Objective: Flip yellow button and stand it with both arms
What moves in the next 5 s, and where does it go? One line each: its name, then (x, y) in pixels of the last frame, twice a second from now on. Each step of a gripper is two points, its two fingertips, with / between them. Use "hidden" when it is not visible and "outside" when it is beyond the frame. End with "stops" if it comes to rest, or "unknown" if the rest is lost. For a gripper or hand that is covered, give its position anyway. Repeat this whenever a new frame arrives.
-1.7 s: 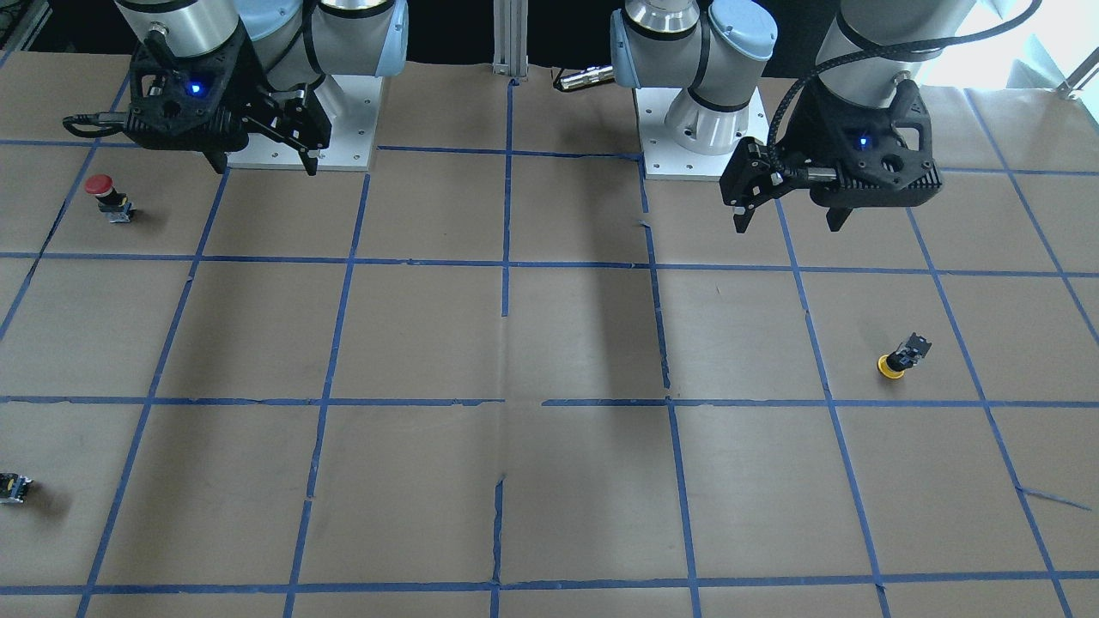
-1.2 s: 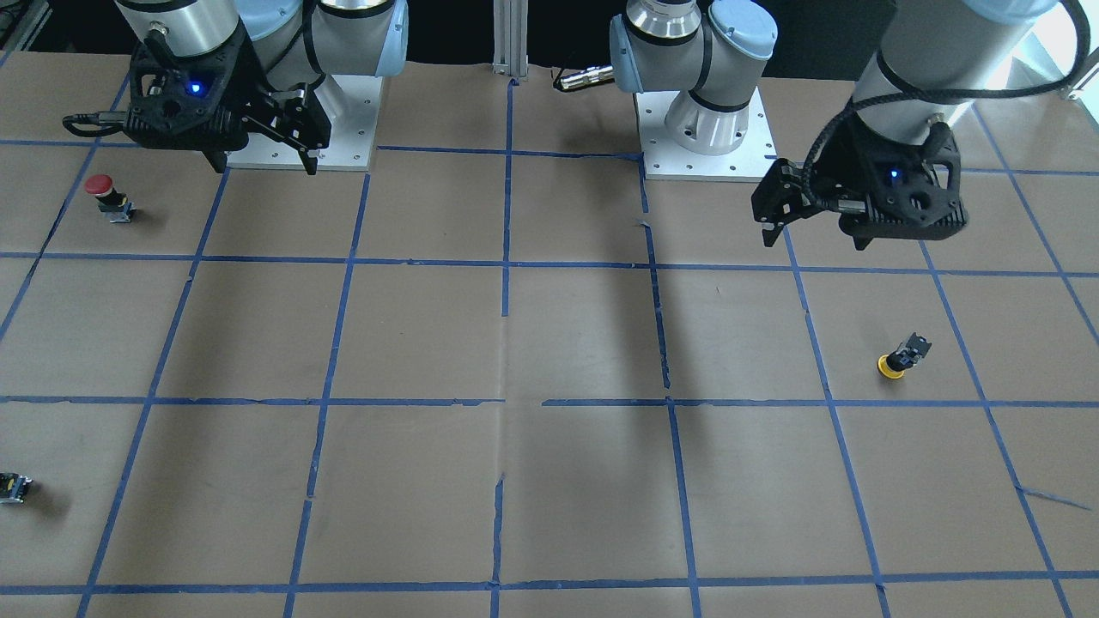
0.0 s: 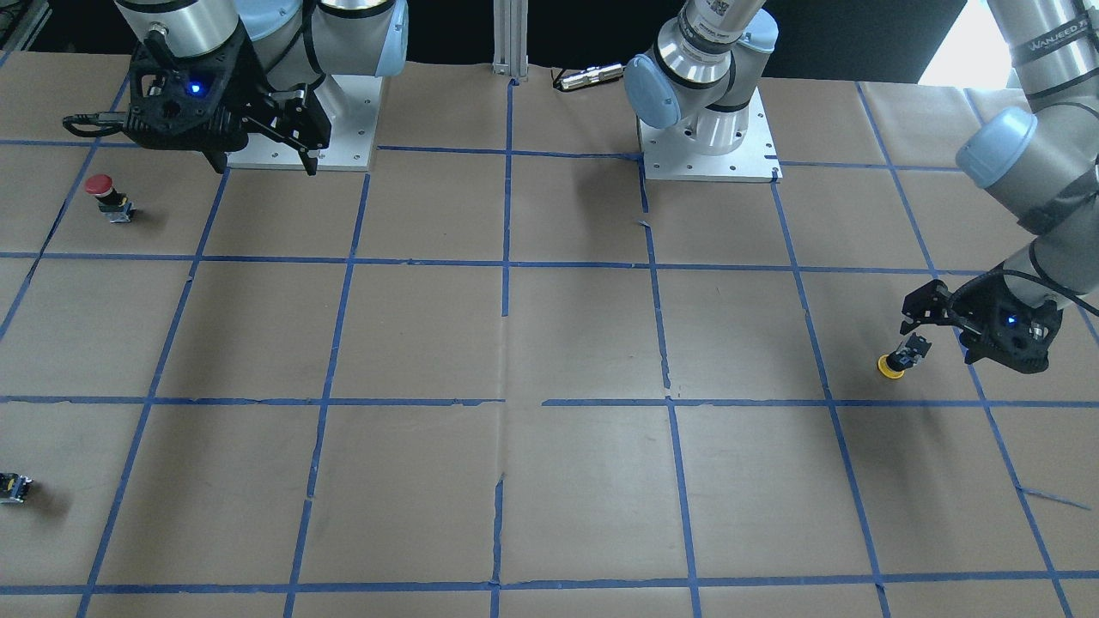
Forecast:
yellow push button: (903, 357) (903, 358) (903, 360) (859, 343) (743, 297) (628, 250) (541, 172) (505, 120) stops
robot's left gripper: (960, 357)/(901, 331) (945, 365)/(892, 338) (929, 364)/(895, 345) (898, 355)/(878, 342) (771, 311)/(753, 295) (641, 246)/(627, 226) (551, 168)/(543, 143) (522, 124)/(520, 95) stops
robot's right gripper: (310, 169)/(227, 166) (311, 168)/(228, 166) (311, 169)/(228, 166) (311, 169)/(228, 167) (345, 171)/(268, 168) (380, 178)/(316, 171) (388, 187)/(343, 173) (406, 174)/(384, 152) (428, 156)/(420, 131) (477, 156)/(461, 128) (483, 144)/(468, 116)

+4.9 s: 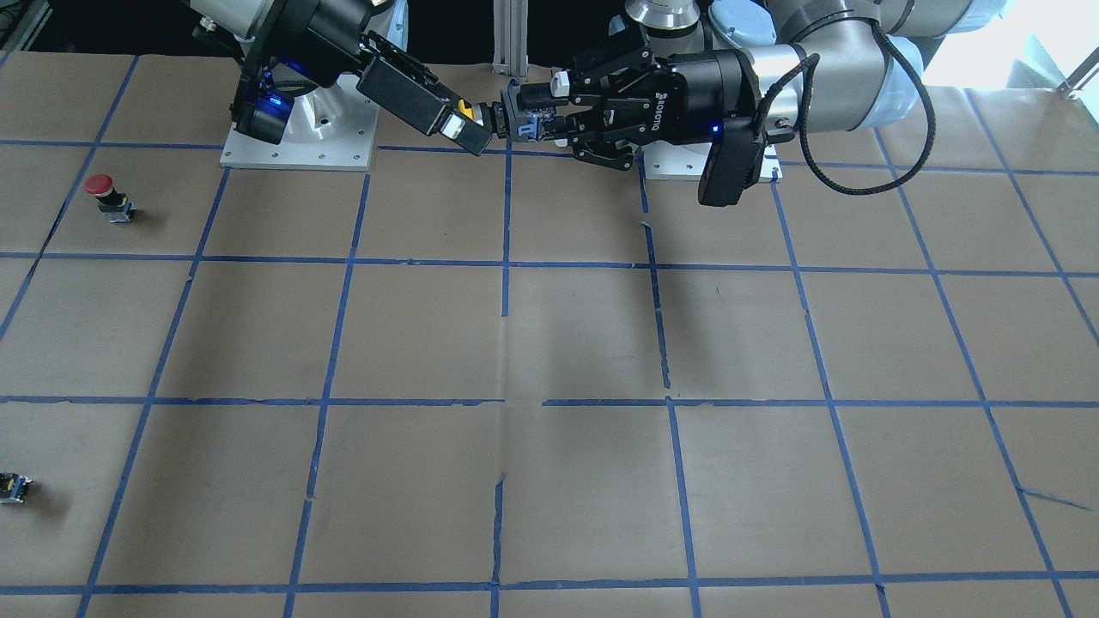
yellow push button: (505, 120) (505, 121) (505, 122) (498, 127) (425, 163) (334, 199) (208, 235) (138, 258) (106, 274) (74, 290) (64, 302)
robot's left gripper: (520, 127)/(519, 98) (520, 129)/(519, 100) (520, 129)/(519, 101) (522, 132)/(520, 94) (533, 149)/(525, 93) (587, 204)/(557, 167) (712, 243)/(661, 226) (810, 238)/(740, 234) (826, 230)/(742, 227) stops
robot's right gripper: (483, 144)/(468, 117) (482, 140)/(469, 115) (487, 138)/(481, 126) (480, 141)/(474, 129) (404, 167)/(403, 157) (325, 217)/(312, 212) (200, 249)/(172, 249) (120, 279)/(84, 283) (95, 293)/(58, 299) (78, 294)/(42, 302) (66, 306)/(32, 315)

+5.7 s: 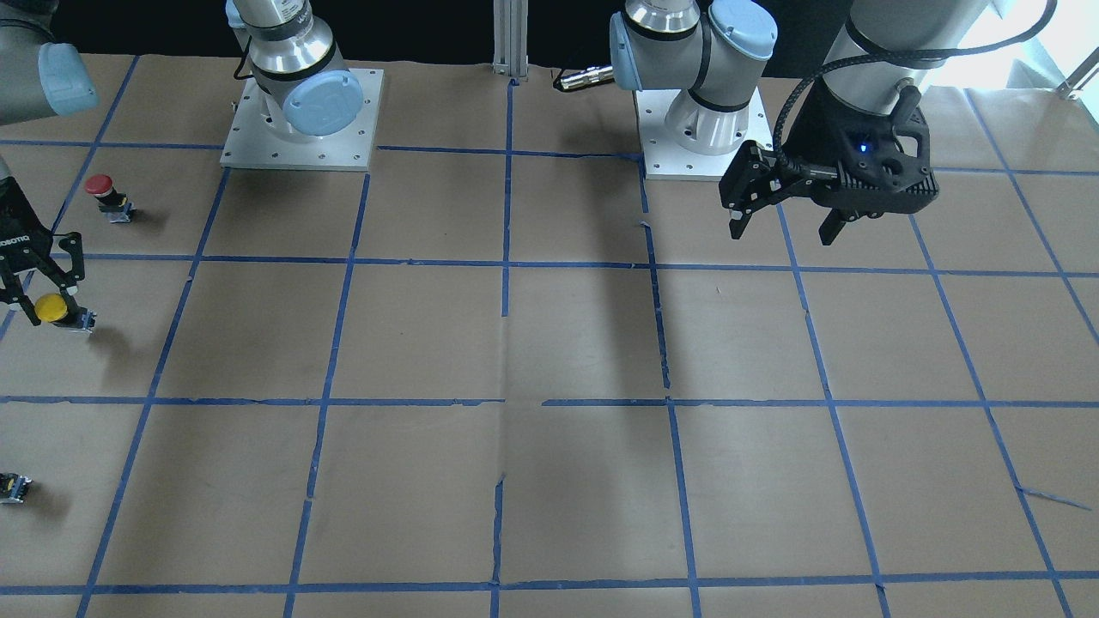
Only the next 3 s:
robot's right gripper: (73, 312)/(40, 321) (74, 312)/(41, 322) (81, 314)/(42, 326) (87, 291)/(14, 307) (95, 246)/(23, 255) (128, 211)/(53, 214) (238, 168)/(161, 164)

